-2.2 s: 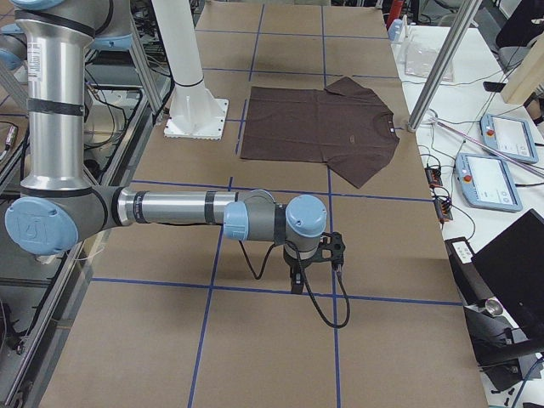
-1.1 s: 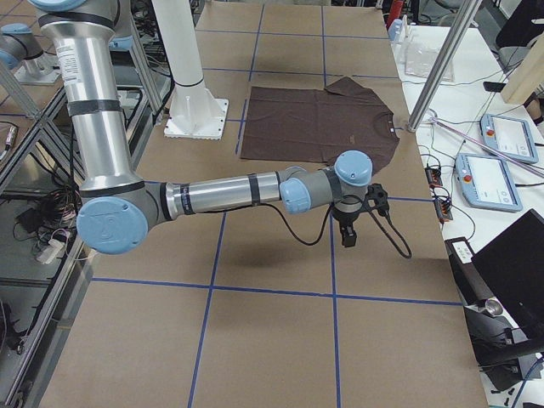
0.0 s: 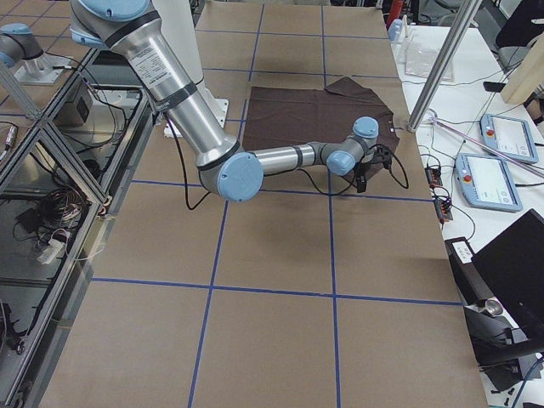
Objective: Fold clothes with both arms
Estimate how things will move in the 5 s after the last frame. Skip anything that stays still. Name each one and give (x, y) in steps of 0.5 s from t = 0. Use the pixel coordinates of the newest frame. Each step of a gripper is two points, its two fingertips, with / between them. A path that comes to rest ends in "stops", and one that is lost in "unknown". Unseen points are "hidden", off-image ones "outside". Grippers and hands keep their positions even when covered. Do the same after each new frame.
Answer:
robot's left gripper: outside/(332, 2) outside/(333, 2) outside/(333, 2) outside/(333, 2) outside/(333, 2) outside/(334, 2) outside/(343, 6) (346, 32)/(346, 39) (345, 59)/(347, 67) (345, 70)/(347, 79) (344, 74)/(347, 82)
robot's right gripper: (357, 174)/(360, 192) (355, 175)/(357, 192) (356, 179)/(358, 188) (360, 176)/(360, 176) (359, 138)/(360, 139) (354, 126)/(354, 127) (352, 120)/(354, 131) (350, 125)/(350, 143) (351, 137)/(351, 157) stops

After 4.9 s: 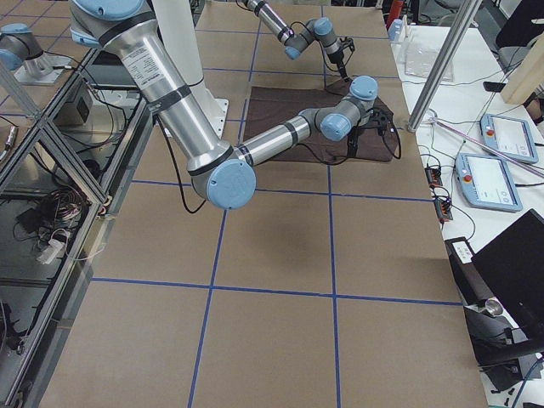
robot's left gripper: (344, 73)/(347, 82) (345, 76)/(347, 82) (347, 79)/(347, 79) (351, 77)/(351, 78) (351, 99)/(351, 99) (349, 100)/(353, 104) (330, 86)/(333, 93) (311, 60)/(311, 67) (307, 54)/(307, 61) stops
robot's right gripper: (349, 136)/(349, 156) (348, 137)/(348, 156) (348, 138)/(348, 157) (348, 139)/(348, 159) (347, 141)/(347, 160) (345, 143)/(344, 163) (325, 146)/(324, 165) (282, 141)/(277, 158) (256, 144)/(250, 160) (248, 147)/(243, 162) (245, 151)/(241, 160)

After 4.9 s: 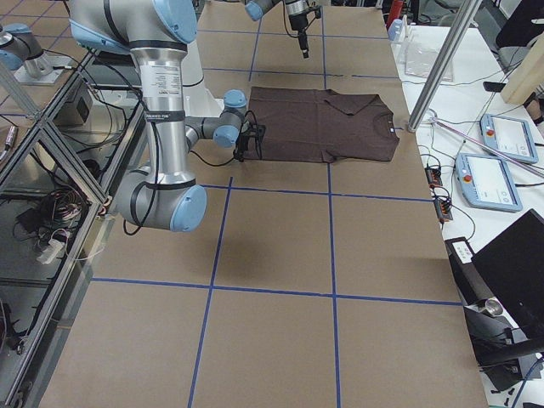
dark brown T-shirt: (320, 125) (320, 125) (320, 125) (320, 125) (321, 125) (321, 125) (321, 125) (314, 123) (306, 120) (298, 118) (303, 119)
robot's left gripper: (307, 53)/(306, 59) (307, 52)/(307, 58) (301, 54)/(302, 60) (269, 74)/(274, 81) (254, 82)/(260, 90) (254, 84)/(259, 92) (255, 86)/(258, 92) (256, 88)/(256, 89) (252, 75)/(252, 75) (229, 64)/(229, 65) (233, 60)/(233, 60)
robot's right gripper: (246, 150)/(241, 161) (243, 154)/(243, 155) (245, 147)/(245, 147) (247, 137)/(247, 137) (249, 134)/(249, 134) (249, 133)/(249, 133) (249, 133)/(249, 133) (250, 132)/(249, 133) (243, 128)/(243, 128) (221, 124)/(221, 124) (234, 120)/(234, 120)

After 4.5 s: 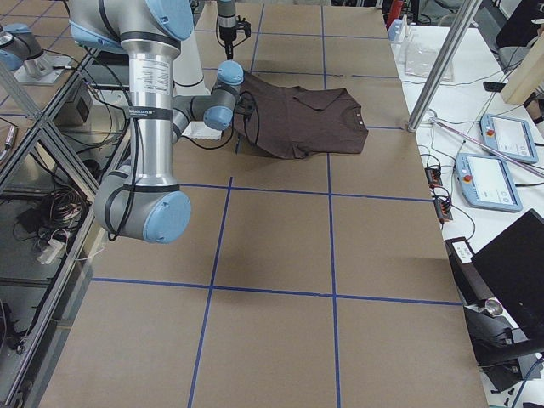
dark brown T-shirt: (298, 118) (303, 118) (308, 119) (313, 119) (316, 120) (319, 121) (319, 121) (319, 122) (319, 122) (319, 122) (307, 127)
robot's left gripper: (229, 65)/(229, 65) (232, 60)/(232, 61) (268, 52)/(268, 52) (302, 60)/(302, 60) (328, 69)/(328, 69) (336, 74)/(336, 75) (335, 74)/(338, 77) (332, 65)/(338, 72) (330, 61)/(336, 68) stops
robot's right gripper: (222, 124)/(222, 125) (233, 120)/(232, 120) (283, 122)/(283, 122) (327, 135)/(327, 135) (346, 146)/(346, 147) (351, 144)/(351, 144) (349, 140)/(348, 145) (325, 137)/(321, 154) (298, 146)/(294, 162) (293, 152)/(292, 156) (280, 156)/(280, 157)

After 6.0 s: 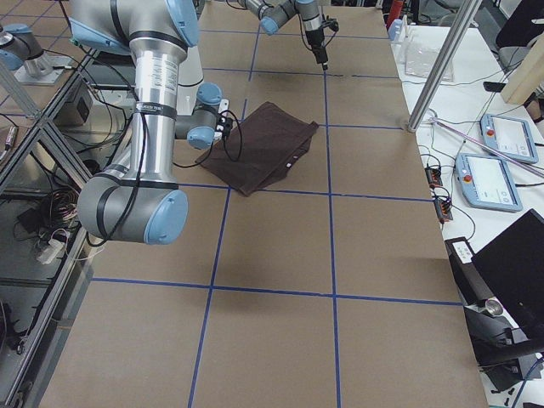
dark brown T-shirt: (258, 148) (258, 148) (258, 148) (258, 148) (259, 148) (259, 147) (270, 141) (287, 131) (301, 123) (304, 123) (308, 123)
robot's left gripper: (316, 66)/(322, 72) (273, 91)/(280, 97) (256, 102)/(263, 108) (259, 102)/(265, 108) (262, 104)/(266, 108) (265, 105)/(265, 105) (280, 98)/(281, 98) (316, 88)/(316, 88) (348, 96)/(348, 96) (359, 88)/(363, 93) (353, 75)/(359, 84)
robot's right gripper: (206, 135)/(203, 146) (246, 111)/(240, 131) (260, 107)/(254, 127) (262, 107)/(256, 127) (263, 108)/(257, 128) (263, 108)/(257, 128) (264, 107)/(258, 128) (265, 108)/(259, 128) (267, 106)/(261, 127) (270, 110)/(263, 130) (275, 123)/(270, 142)

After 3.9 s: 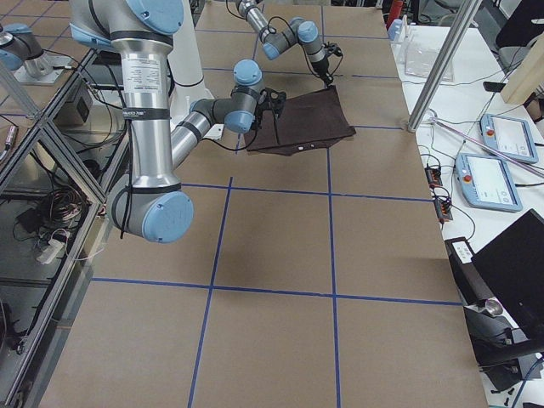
robot's left gripper: (344, 95)/(344, 95) (358, 90)/(361, 94) (355, 77)/(361, 86) (340, 61)/(345, 70) (327, 52)/(332, 61) (326, 52)/(330, 60) stops
robot's right gripper: (267, 107)/(260, 127) (269, 109)/(262, 129) (274, 121)/(268, 140) (282, 128)/(279, 144) (280, 123)/(277, 136) (269, 125)/(266, 137) (265, 129)/(262, 140) (263, 131)/(260, 141) (262, 134)/(259, 144) (262, 138)/(258, 147) (262, 149)/(258, 158)

